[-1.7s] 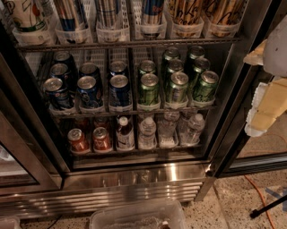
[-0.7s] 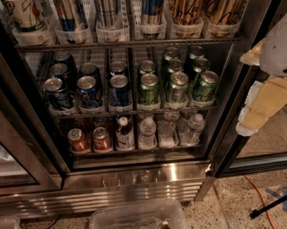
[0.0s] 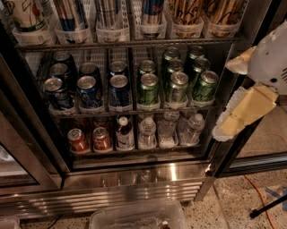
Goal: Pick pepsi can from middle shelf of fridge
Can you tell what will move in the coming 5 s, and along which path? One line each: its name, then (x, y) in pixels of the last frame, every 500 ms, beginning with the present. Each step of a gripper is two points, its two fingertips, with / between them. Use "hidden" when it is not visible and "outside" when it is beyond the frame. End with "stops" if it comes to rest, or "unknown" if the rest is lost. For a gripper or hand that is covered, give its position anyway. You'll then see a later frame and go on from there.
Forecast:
robot gripper: (215, 137)/(226, 65) (185, 138)/(207, 73) (156, 140)/(187, 81) (134, 141)/(172, 86) (130, 139)/(170, 85) (130, 140)/(175, 88) (128, 142)/(182, 93) (133, 132)/(186, 90) (130, 133)/(181, 90) (125, 137)/(174, 93) (114, 148)/(160, 102)

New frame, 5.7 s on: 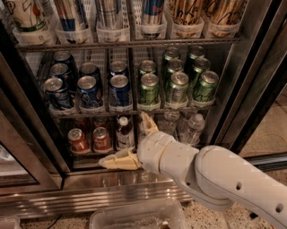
robot gripper: (100, 162)/(143, 113) (91, 166)/(137, 114) (83, 166)/(130, 115) (69, 163)/(117, 113) (59, 158)/(110, 111) (51, 154)/(106, 107) (48, 152)/(104, 106) (44, 148)/(101, 107) (39, 143)/(96, 104) (35, 140)/(95, 102) (40, 131)/(87, 103)

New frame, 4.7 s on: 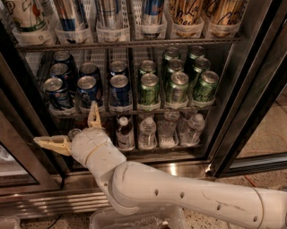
robot gripper: (34, 139)/(94, 102) (44, 128)/(83, 105) (55, 119)/(72, 109) (47, 125)/(80, 105) (48, 124)/(79, 105) (48, 124)/(79, 105) (40, 129)/(83, 102) (44, 122)/(77, 100) (46, 116)/(75, 97) (47, 111)/(74, 93) (48, 106)/(74, 90)

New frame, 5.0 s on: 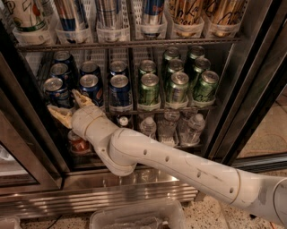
blue pepsi can: (59, 95) (59, 95) (58, 94) (59, 93) (59, 93) (59, 92) (58, 93) (56, 90) (54, 87) (53, 86) (52, 92)
blue pepsi can: (64, 79) (64, 79) (64, 79) (60, 78) (59, 77) (59, 77) (64, 77) (64, 79) (63, 81) (62, 84) (60, 91)
blue pepsi can: (66, 66) (66, 66) (66, 66) (66, 66) (66, 66) (66, 66) (67, 65) (66, 66) (66, 67) (65, 70) (63, 76)
robot gripper: (48, 106)/(74, 90) (46, 106)/(72, 89) (44, 105)/(71, 88) (43, 102)/(71, 85) (44, 100)/(72, 84) (45, 99)/(71, 85) (44, 100)/(69, 87) (41, 98)/(67, 83) (39, 95)/(65, 78) (37, 96)/(64, 77) (38, 103)/(64, 82)

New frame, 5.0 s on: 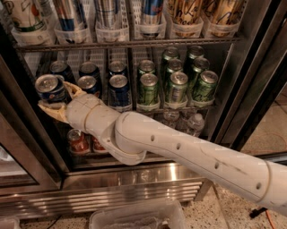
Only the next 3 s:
blue pepsi can: (52, 92) (62, 103) (73, 113) (82, 121) (90, 129) (96, 136) (102, 142)
robot gripper: (38, 103)/(64, 82) (48, 115)/(72, 92) (58, 126)/(81, 102) (69, 136)/(91, 110) (77, 144)/(99, 118) (84, 153)/(105, 125) (91, 161)/(112, 131)

